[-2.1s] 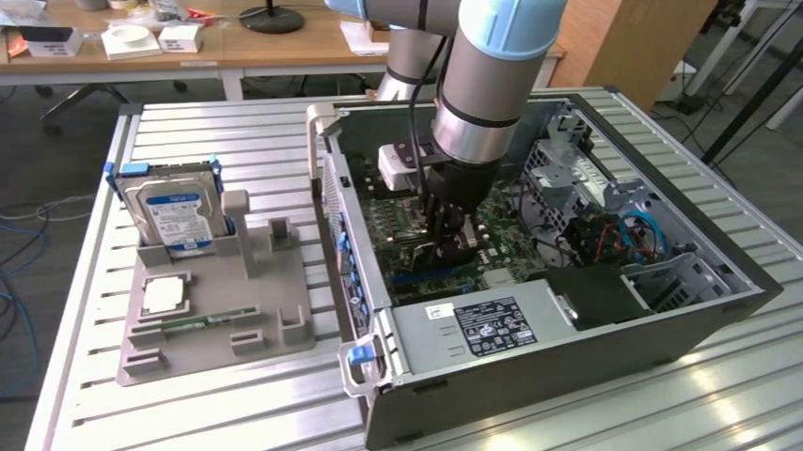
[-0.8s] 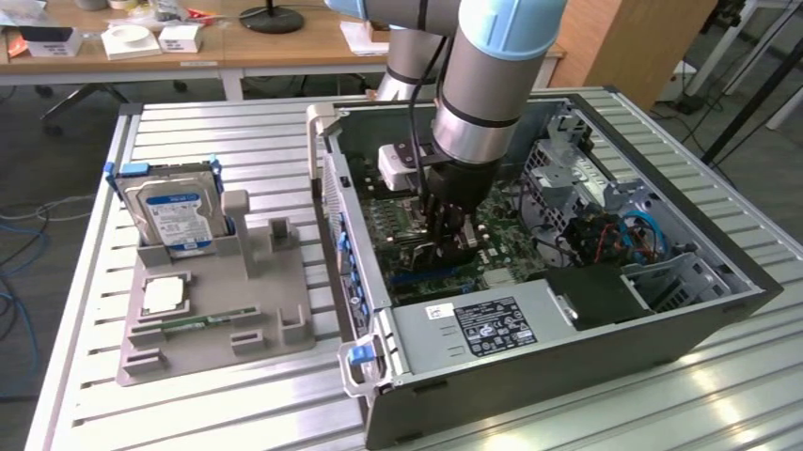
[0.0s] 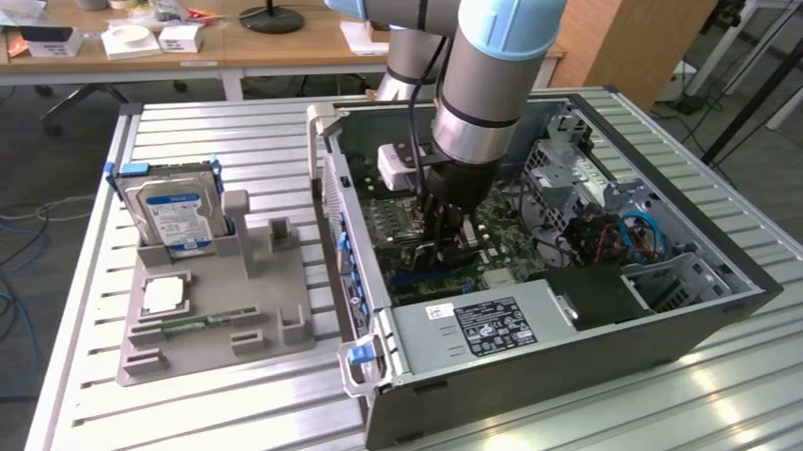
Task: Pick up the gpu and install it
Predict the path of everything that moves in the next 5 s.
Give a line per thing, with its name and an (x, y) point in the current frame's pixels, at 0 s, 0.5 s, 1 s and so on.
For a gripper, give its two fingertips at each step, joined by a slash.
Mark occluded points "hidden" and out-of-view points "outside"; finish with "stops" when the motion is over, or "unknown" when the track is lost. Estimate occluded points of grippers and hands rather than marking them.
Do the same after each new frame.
gripper: (428, 246)/(437, 264) (428, 246)/(437, 264) (428, 246)/(437, 264) (428, 245)/(437, 264) (426, 239)/(440, 269) (427, 236)/(441, 266) (428, 229)/(443, 259) (430, 222)/(445, 252) (431, 216)/(447, 246) stops

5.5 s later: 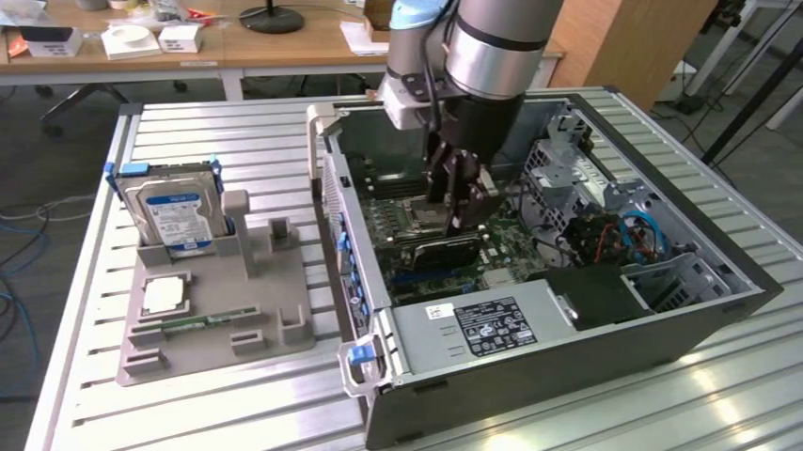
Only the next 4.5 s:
gripper: (434, 204)/(450, 234) (435, 200)/(451, 230) (436, 195)/(453, 225) (436, 195)/(453, 225) (436, 195)/(453, 225) (436, 195)/(453, 225) (439, 202)/(449, 220) (442, 209)/(445, 213) stops

